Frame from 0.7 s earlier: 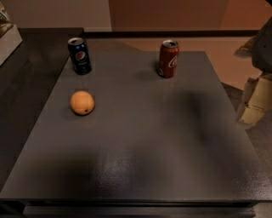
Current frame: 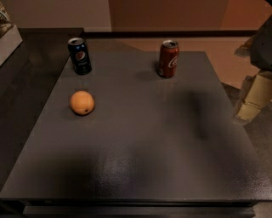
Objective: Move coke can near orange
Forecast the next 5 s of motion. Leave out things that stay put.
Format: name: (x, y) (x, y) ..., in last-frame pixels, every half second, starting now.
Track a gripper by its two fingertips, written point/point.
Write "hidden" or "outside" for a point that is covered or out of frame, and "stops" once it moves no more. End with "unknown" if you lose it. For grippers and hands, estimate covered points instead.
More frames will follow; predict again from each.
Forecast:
robot gripper: (239, 121)/(237, 52) (222, 110)/(226, 51) (205, 100)/(215, 49) (192, 90)/(205, 46) (183, 80)/(195, 43) (175, 71)/(184, 39) (168, 65)/(177, 39) (163, 62)/(172, 40) (160, 62)/(168, 41) (159, 61)/(166, 43) (162, 57)/(167, 47)

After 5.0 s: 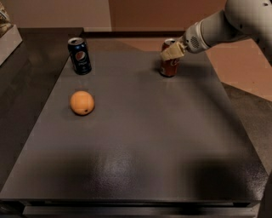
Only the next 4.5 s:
red coke can: (170, 58) (166, 57) (162, 57) (143, 61) (119, 72) (114, 78) (109, 84) (105, 89) stops
robot gripper: (162, 57)/(167, 47) (159, 56)/(163, 46) (155, 56)/(159, 45) (135, 62)/(140, 49) (111, 74)/(116, 58) (105, 80)/(110, 64) (100, 86)/(105, 69) (96, 90)/(101, 73) stops

